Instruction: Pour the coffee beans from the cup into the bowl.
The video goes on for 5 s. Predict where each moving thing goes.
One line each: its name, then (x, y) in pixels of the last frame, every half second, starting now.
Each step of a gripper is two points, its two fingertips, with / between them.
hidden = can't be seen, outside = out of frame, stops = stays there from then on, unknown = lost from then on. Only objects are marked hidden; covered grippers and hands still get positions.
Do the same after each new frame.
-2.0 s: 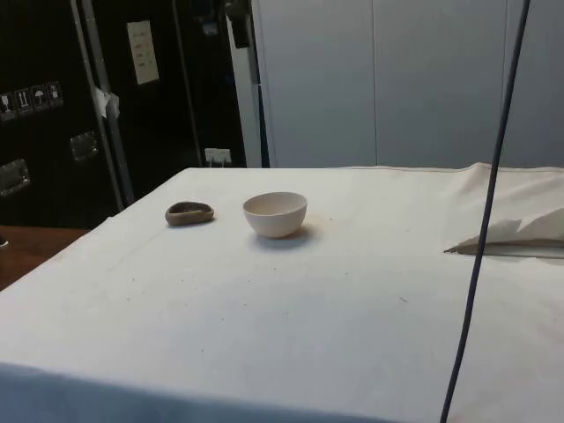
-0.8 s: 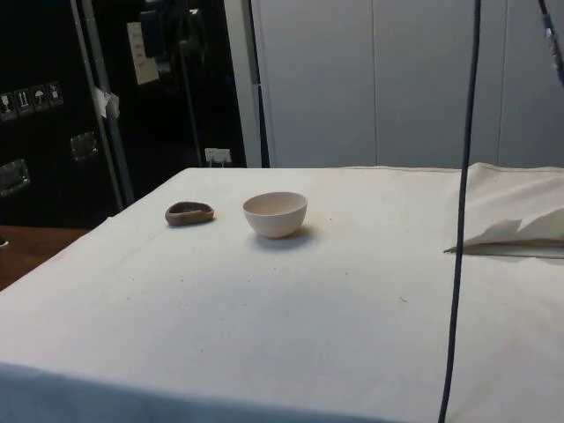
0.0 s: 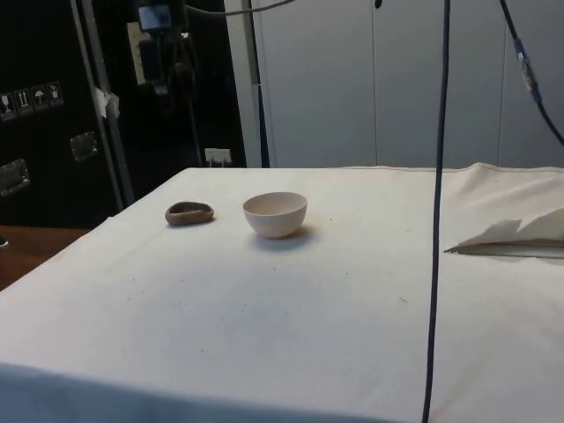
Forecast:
robot gripper: (189, 102)/(166, 111) (187, 114)/(167, 124) (176, 126)/(159, 137) (165, 139)/(151, 149) (165, 138)/(157, 150) (167, 143)/(165, 156) (168, 150)/(169, 163) (168, 157)/(172, 170) (168, 164)/(175, 177) (167, 170)/(181, 184) (165, 181)/(185, 195)

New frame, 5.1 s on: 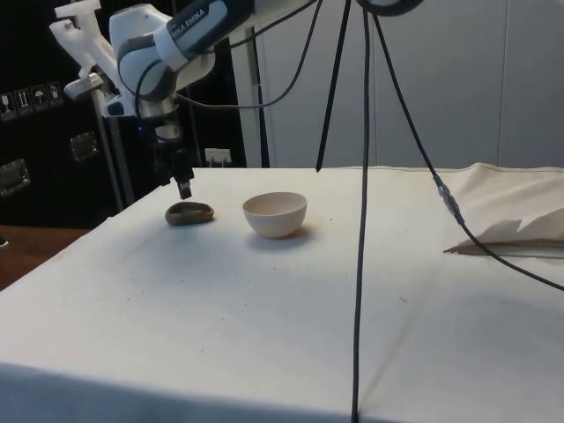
robot gripper: (165, 183)/(186, 197) (167, 186)/(189, 198) (167, 189)/(193, 200) (164, 192)/(192, 203) (161, 195)/(191, 206) (157, 197)/(189, 209) (152, 199)/(186, 210) (151, 200)/(188, 211) (155, 204)/(193, 211) (159, 207)/(197, 211) (159, 208)/(197, 212)

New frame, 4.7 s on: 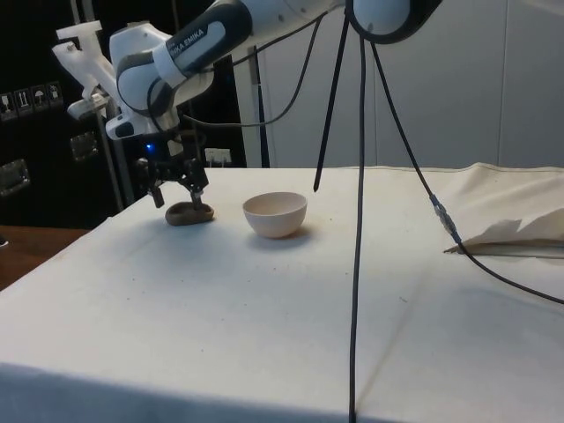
small brown cup: (189, 213) (189, 213) (189, 213) (189, 213) (189, 213) (189, 213) (189, 212) (192, 189) (195, 173) (198, 161) (204, 154)
robot gripper: (160, 207)/(198, 211) (158, 209)/(196, 212) (161, 212)/(190, 212) (164, 215)/(184, 212) (167, 214)/(181, 211) (170, 213)/(179, 211) (170, 211)/(179, 209) (172, 188)/(181, 187) (175, 172)/(184, 171) (179, 160)/(188, 158) (184, 154)/(193, 152)

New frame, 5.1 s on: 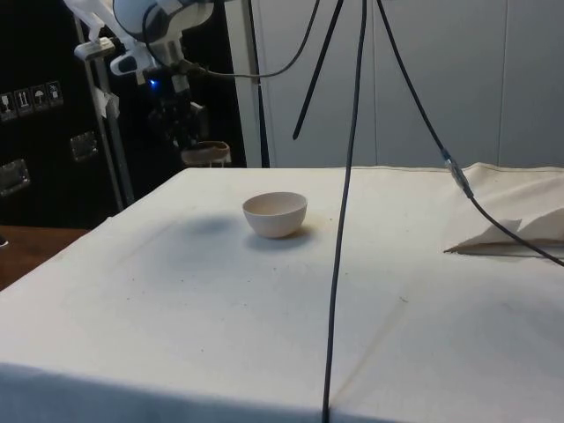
small brown cup: (205, 152) (208, 136) (211, 114) (212, 102) (211, 96) (211, 90) (210, 78) (206, 69) (201, 76) (200, 87) (208, 102)
robot gripper: (185, 152)/(194, 151) (187, 136)/(196, 134) (189, 115)/(198, 113) (189, 103)/(198, 101) (189, 97)/(198, 95) (189, 91)/(198, 89) (188, 78)/(197, 77) (184, 68)/(193, 66) (180, 75)/(189, 73) (180, 85)/(189, 83) (188, 100)/(197, 98)

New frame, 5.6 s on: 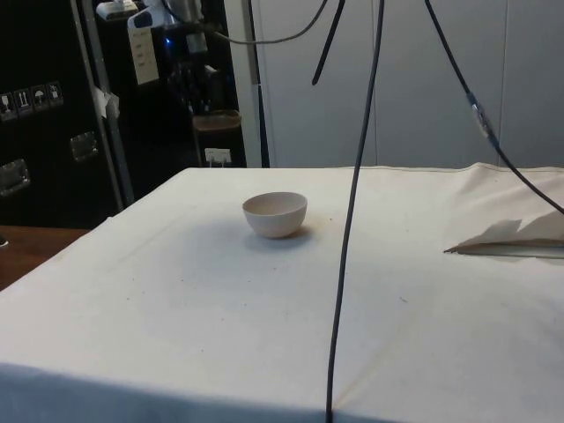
small brown cup: (217, 121) (222, 128) (227, 133) (232, 137) (237, 141) (243, 144) (247, 145) (249, 144) (251, 142) (255, 137) (264, 132)
robot gripper: (197, 118)/(206, 116) (204, 125)/(213, 124) (209, 130)/(217, 129) (213, 135)/(222, 134) (219, 137)/(228, 137) (225, 140)/(234, 139) (230, 140)/(239, 140) (233, 139)/(242, 139) (236, 136)/(245, 136) (241, 131)/(249, 132) (251, 126)/(259, 127)

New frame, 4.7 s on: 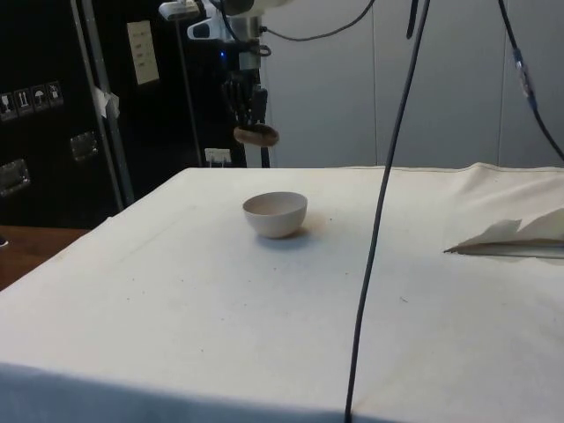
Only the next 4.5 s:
small brown cup: (256, 135) (269, 130) (280, 125) (281, 126) (286, 129) (291, 133) (292, 137) (290, 139) (287, 140) (283, 141)
robot gripper: (243, 129)/(251, 130) (256, 124)/(264, 125) (269, 119)/(277, 121) (271, 120)/(279, 122) (277, 124)/(284, 126) (283, 127)/(290, 130) (286, 131)/(291, 134) (286, 134)/(290, 137) (284, 134)/(287, 138) (280, 135)/(282, 139)

